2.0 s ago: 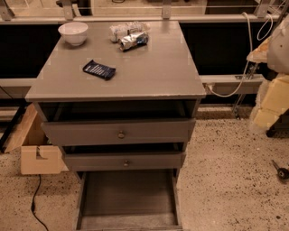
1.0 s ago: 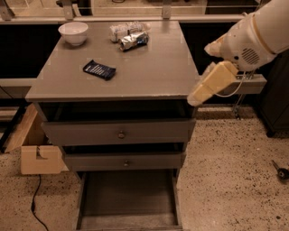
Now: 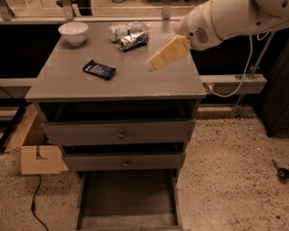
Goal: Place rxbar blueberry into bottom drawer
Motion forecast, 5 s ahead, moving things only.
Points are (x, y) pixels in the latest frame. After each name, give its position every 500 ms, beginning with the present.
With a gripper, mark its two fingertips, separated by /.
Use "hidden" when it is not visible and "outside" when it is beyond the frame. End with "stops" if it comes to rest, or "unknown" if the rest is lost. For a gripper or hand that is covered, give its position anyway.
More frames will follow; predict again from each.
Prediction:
dark blue rxbar blueberry bar: (99, 70) (99, 70) (99, 70) (99, 70) (99, 70) (99, 70) (99, 70) (101, 69) (103, 68) (105, 67) (112, 64)
robot gripper with yellow fingers: (150, 69)/(148, 63) (132, 74)/(130, 69) (115, 77)/(115, 72) (106, 77)/(106, 72) (97, 77)/(99, 71) (92, 80)/(96, 72) (87, 83)/(93, 74) (92, 77)/(97, 69) (98, 71)/(101, 65) (100, 71)/(103, 64) (109, 69)/(115, 61)

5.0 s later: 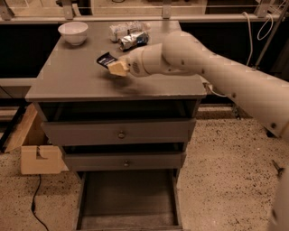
dark blue rxbar blueberry bar: (112, 64) (123, 67) (116, 77) (103, 108) (100, 124) (101, 135) (105, 157) (109, 160) (118, 171) (127, 181) (128, 184)
robot gripper with yellow fingers: (109, 69)/(115, 61) (122, 74)/(129, 62) (116, 83)/(123, 70) (103, 115)/(109, 99) (100, 131)/(105, 114) (101, 142)/(106, 125) (107, 163)/(109, 148) (110, 167)/(113, 152) (119, 177)/(122, 163) (127, 187)/(130, 174) (128, 189)/(130, 177)

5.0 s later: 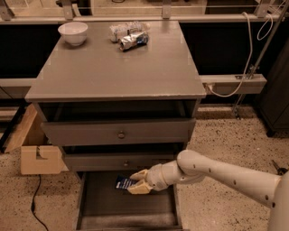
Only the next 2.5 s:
dark blue rxbar blueberry bar: (128, 184) (130, 194) (132, 198) (134, 201) (135, 206) (136, 211)
robot gripper with yellow fingers: (128, 189)/(130, 177) (130, 199)/(132, 187) (132, 203)/(135, 192) (133, 206)/(138, 194) (133, 210)/(140, 194) (132, 215)/(142, 194)

